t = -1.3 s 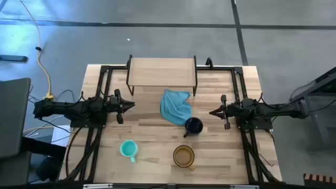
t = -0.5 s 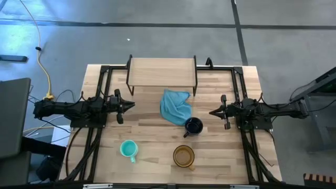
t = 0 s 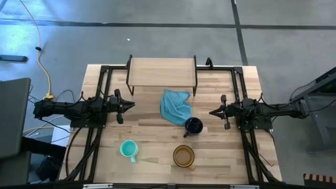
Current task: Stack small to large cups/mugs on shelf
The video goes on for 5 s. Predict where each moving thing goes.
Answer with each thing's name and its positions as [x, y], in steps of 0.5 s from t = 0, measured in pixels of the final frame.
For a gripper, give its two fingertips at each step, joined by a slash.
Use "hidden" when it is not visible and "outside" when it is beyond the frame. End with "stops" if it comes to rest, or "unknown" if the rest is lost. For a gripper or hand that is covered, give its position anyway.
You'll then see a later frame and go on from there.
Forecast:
robot's left gripper: [135, 104]/[135, 105] [135, 104]/[135, 105] [135, 104]/[135, 105] [135, 106]/[135, 108] [134, 108]/[134, 109] [134, 105]/[134, 105] [127, 100]/[126, 101] [128, 101]/[128, 101] [127, 107]/[126, 108] [121, 107]/[120, 107] [135, 114]/[134, 115]
robot's right gripper: [209, 113]/[209, 113] [209, 113]/[209, 113] [209, 113]/[209, 113] [209, 112]/[209, 112] [221, 103]/[221, 103] [232, 98]/[232, 98] [224, 99]/[224, 99] [219, 100]/[219, 100] [221, 107]/[221, 107] [215, 112]/[215, 112] [205, 115]/[204, 113]

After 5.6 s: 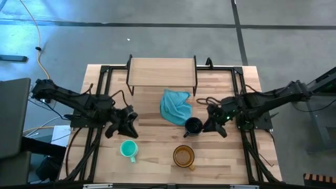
amber glass mug: [184, 157] [184, 157] [184, 157] [184, 157] [184, 157] [184, 157] [184, 157] [184, 157] [182, 158] [177, 151] [171, 138]
robot's left gripper: [139, 136]/[138, 137] [135, 149]/[134, 150] [138, 145]/[138, 146] [140, 143]/[139, 144] [141, 141]/[140, 142] [142, 139]/[142, 140] [142, 138]/[142, 139] [141, 140]/[141, 141] stops
robot's right gripper: [202, 132]/[201, 129] [206, 148]/[205, 146] [196, 158]/[196, 155] [187, 153]/[186, 150] [184, 148]/[183, 145] [180, 149]/[179, 145] [179, 149]/[177, 145] [179, 148]/[177, 145] [176, 150]/[175, 147] [171, 142]/[171, 141] [167, 128]/[167, 128]

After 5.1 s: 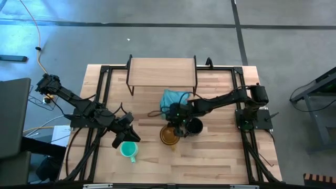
amber glass mug: [170, 135] [163, 129] [165, 118] [162, 107] [158, 89] [153, 83] [159, 93] [156, 110] [152, 117] [153, 118] [158, 104]
robot's left gripper: [140, 141]/[140, 142] [141, 140]/[140, 141] [137, 141]/[137, 142] [131, 131]/[131, 133] [130, 126]/[130, 128] [130, 126]/[130, 128] [130, 123]/[130, 124] [129, 119]/[129, 121] stops
robot's right gripper: [167, 126]/[167, 125] [161, 118]/[161, 118] [163, 108]/[163, 108] [162, 95]/[162, 95] [159, 78]/[159, 78] [153, 69]/[153, 69] [158, 83]/[158, 83] [154, 101]/[154, 101] [152, 108]/[152, 108] [153, 108]/[153, 108] [158, 94]/[158, 94]

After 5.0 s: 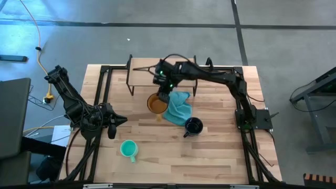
amber glass mug: [158, 104] [172, 85] [177, 77] [181, 69] [183, 66] stops
robot's right gripper: [158, 94]/[158, 94] [173, 75]/[173, 75] [181, 64]/[181, 64] [184, 57]/[184, 57] stops

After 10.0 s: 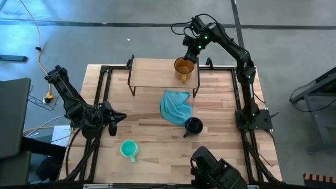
robot's left gripper: [127, 115]/[127, 116] [127, 115]/[127, 116] [127, 115]/[127, 116] [127, 115]/[128, 116] [132, 119]/[133, 120] [146, 129]/[146, 131] [156, 124]/[156, 125] [159, 121]/[159, 122] [160, 123]/[160, 124] [164, 124]/[164, 125] [170, 122]/[170, 123]
robot's right gripper: [184, 60]/[184, 59] [183, 61]/[184, 59] [183, 58]/[183, 56] [183, 64]/[183, 61] [185, 67]/[185, 64] [184, 88]/[183, 85] [180, 106]/[178, 103] [172, 125]/[169, 122] [178, 114]/[176, 111] [206, 91]/[205, 88] [211, 103]/[210, 100]

